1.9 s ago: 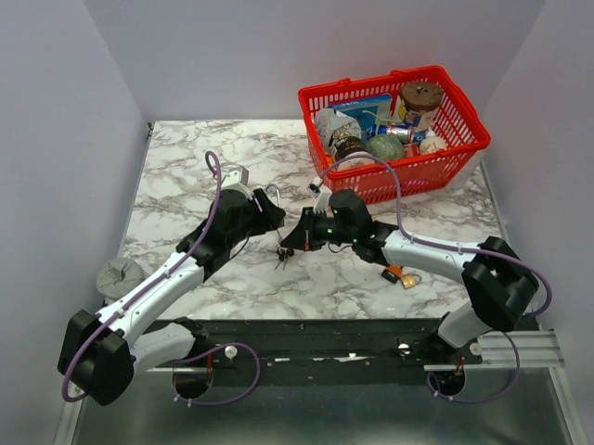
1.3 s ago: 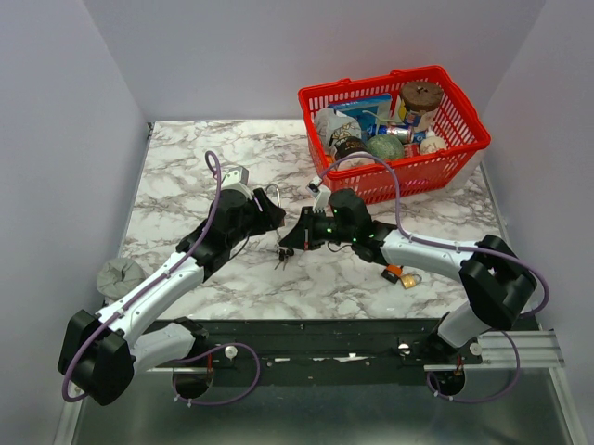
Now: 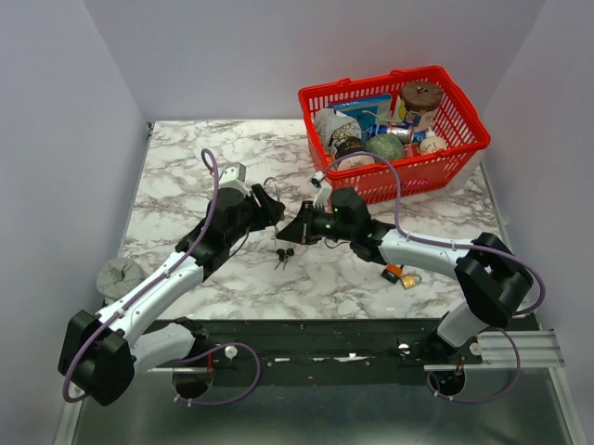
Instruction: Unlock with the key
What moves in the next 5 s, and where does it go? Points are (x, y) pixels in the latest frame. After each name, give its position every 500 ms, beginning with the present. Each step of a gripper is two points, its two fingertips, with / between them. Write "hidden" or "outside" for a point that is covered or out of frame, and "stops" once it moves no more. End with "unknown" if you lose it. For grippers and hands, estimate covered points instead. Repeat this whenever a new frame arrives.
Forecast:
large long-shackle brass padlock: (274, 201) (273, 199) (273, 197) (274, 197) (275, 193) (281, 188) (291, 183) (296, 181) (290, 186) (287, 200) (282, 206)
small silver key: (276, 234) (276, 232) (276, 229) (276, 226) (276, 221) (282, 216) (290, 212) (294, 213) (294, 214) (285, 230) (283, 236)
robot's left gripper: (268, 209)/(284, 206) (268, 207)/(283, 204) (268, 206)/(284, 202) (269, 205)/(285, 202) (270, 202)/(286, 199) (280, 193)/(294, 192) (289, 189)/(301, 191) (294, 187)/(306, 191) (288, 192)/(301, 194) (279, 209)/(294, 210) (287, 209)/(300, 214)
robot's right gripper: (278, 234)/(278, 234) (278, 231)/(278, 231) (279, 229)/(279, 229) (279, 224)/(279, 224) (279, 219)/(279, 219) (286, 212)/(286, 212) (292, 210)/(292, 210) (295, 210)/(295, 210) (296, 212)/(297, 211) (304, 202)/(311, 194) (297, 198)/(307, 190)

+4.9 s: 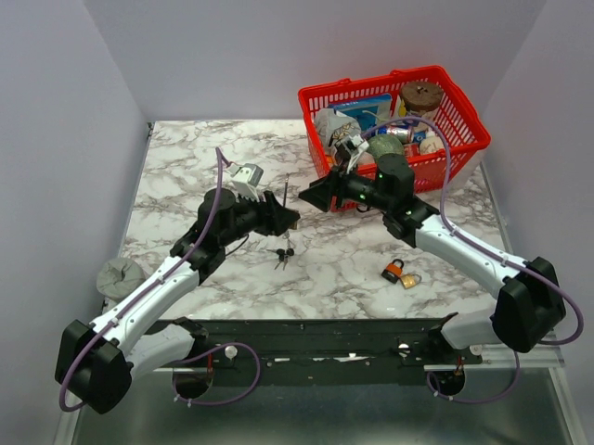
large long-shackle brass padlock: (288, 206) (261, 209) (234, 210) (227, 226) (235, 220) (242, 183) (244, 172) (241, 170) stops
small silver key: (289, 235) (261, 240) (234, 244) (227, 247) (236, 240) (241, 203) (243, 193) (243, 191) (242, 191) (242, 191) hidden
robot's left gripper: (285, 210)/(299, 214) (270, 212)/(286, 216) (226, 221)/(245, 221) (220, 231)/(238, 231) (229, 225)/(246, 225) (236, 188)/(252, 190) (238, 172)/(254, 174) (234, 172)/(251, 173) (230, 163)/(254, 165) (220, 155)/(248, 155) (219, 182)/(248, 182)
robot's right gripper: (299, 195)/(309, 186) (300, 194)/(314, 185) (316, 193)/(335, 184) (325, 194)/(346, 185) (328, 196)/(349, 187) (334, 197)/(357, 187) (337, 194)/(360, 185) (337, 194)/(362, 185) (338, 198)/(363, 190) (348, 212)/(373, 205) (322, 239)/(343, 233)

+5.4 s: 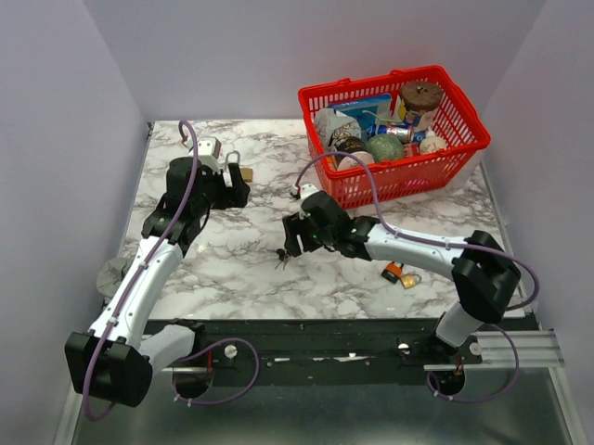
bunch of black-headed keys: (284, 253) (284, 253) (284, 253) (284, 253) (283, 254) (284, 257) (295, 247) (299, 235) (295, 225) (291, 224) (293, 232)
robot's left gripper: (220, 187)/(249, 187) (222, 189)/(250, 189) (225, 191)/(253, 191) (227, 192)/(254, 193) (227, 192)/(254, 193) (227, 193)/(254, 193) (233, 192)/(259, 194) (271, 193)/(287, 204) (286, 198)/(294, 210) (291, 204)/(292, 204) (295, 208)/(295, 208)
robot's right gripper: (285, 246)/(304, 236) (282, 250)/(297, 239) (281, 249)/(295, 238) (277, 254)/(288, 244) (276, 254)/(282, 247) (281, 247)/(281, 247) (287, 240)/(287, 240) (296, 217)/(296, 217) (292, 212)/(292, 212) (293, 212)/(293, 212) (294, 216)/(298, 210)

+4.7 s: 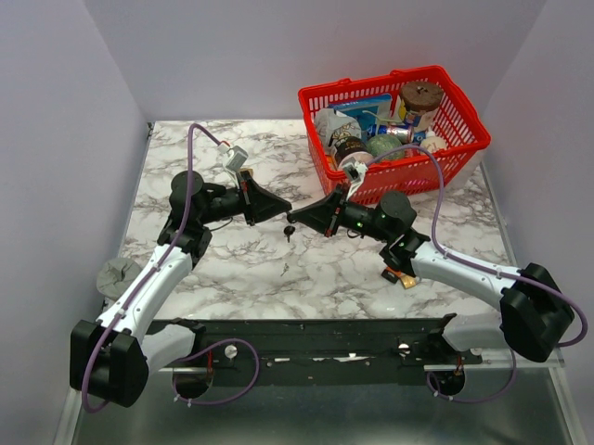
bunch of black-headed keys: (290, 226) (296, 235) (295, 236) (293, 239) (293, 236) (294, 235) (294, 235) (294, 233) (307, 223) (357, 194) (413, 176)
robot's left gripper: (292, 204)/(292, 204) (298, 215)/(298, 215) (298, 219)/(298, 219) (298, 220)/(298, 220) (298, 219)/(298, 219) (298, 217)/(298, 217) (297, 217)/(297, 217) (297, 218)/(297, 218) (289, 206)/(300, 222) (307, 221)/(326, 235) (362, 243)/(384, 254)
robot's right gripper: (293, 213)/(293, 213) (294, 221)/(300, 211) (295, 237)/(300, 224) (290, 243)/(295, 231) (285, 243)/(291, 233) (291, 233)/(299, 224) (292, 234)/(297, 227) (294, 234)/(294, 234) (306, 229)/(306, 229) (356, 198)/(356, 198) (413, 177)/(413, 177)

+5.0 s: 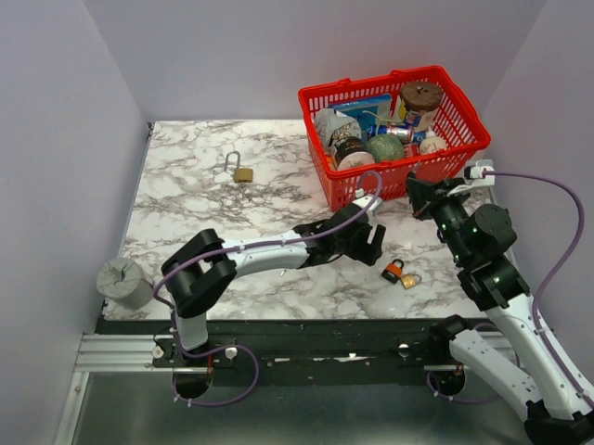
bunch of black-headed keys: (413, 176) (423, 180) (433, 184) (432, 184) (430, 184) (398, 188) (343, 195) (311, 208) (278, 221) (272, 224) (268, 223)
orange and black padlock: (393, 272) hidden hidden hidden hidden hidden (265, 181) (263, 186) stops
robot's left gripper: (358, 242)/(380, 253) (380, 260)/(401, 272) (383, 264)/(403, 277) (382, 266)/(395, 275) (360, 270)/(373, 278) (328, 209)/(342, 210) (258, 184)/(270, 178) (249, 191)/(261, 184) (254, 196)/(265, 189) stops
robot's right gripper: (411, 178)/(411, 178) (432, 183)/(432, 183) (431, 186)/(431, 186) (430, 187)/(430, 187) (428, 187)/(428, 187) (416, 189)/(416, 189) (349, 196)/(349, 196) (300, 214)/(300, 214) (277, 225)/(277, 225) (270, 228)/(270, 228) (267, 226)/(267, 226)

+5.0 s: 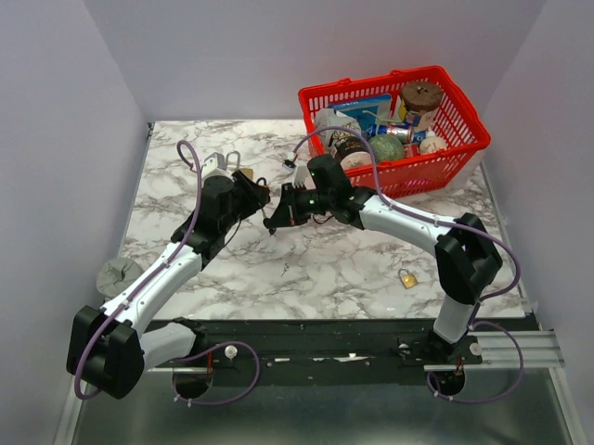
bunch of black-headed keys: (268, 223) (269, 221) (269, 220) (269, 218) (267, 217) (267, 216) (268, 213) (271, 208) (274, 202) (281, 200) (288, 198)
orange and black padlock: (263, 190) (263, 190) (263, 191) (263, 190) (261, 188) (261, 187) (262, 184) (265, 181) (269, 177) (276, 174) (283, 169)
robot's left gripper: (255, 195)/(267, 188) (255, 195)/(267, 188) (256, 195)/(267, 189) (256, 195)/(268, 189) (256, 194)/(267, 188) (256, 194)/(267, 187) (257, 191)/(269, 185) (260, 187)/(272, 183) (263, 185)/(275, 181) (265, 183)/(278, 180) (282, 173)/(293, 172)
robot's right gripper: (267, 227)/(267, 227) (268, 224)/(268, 224) (269, 222)/(269, 222) (269, 219)/(269, 219) (268, 217)/(268, 217) (267, 216)/(267, 216) (268, 213)/(268, 213) (270, 210)/(270, 210) (271, 201)/(271, 201) (274, 200)/(274, 200) (289, 192)/(289, 192)

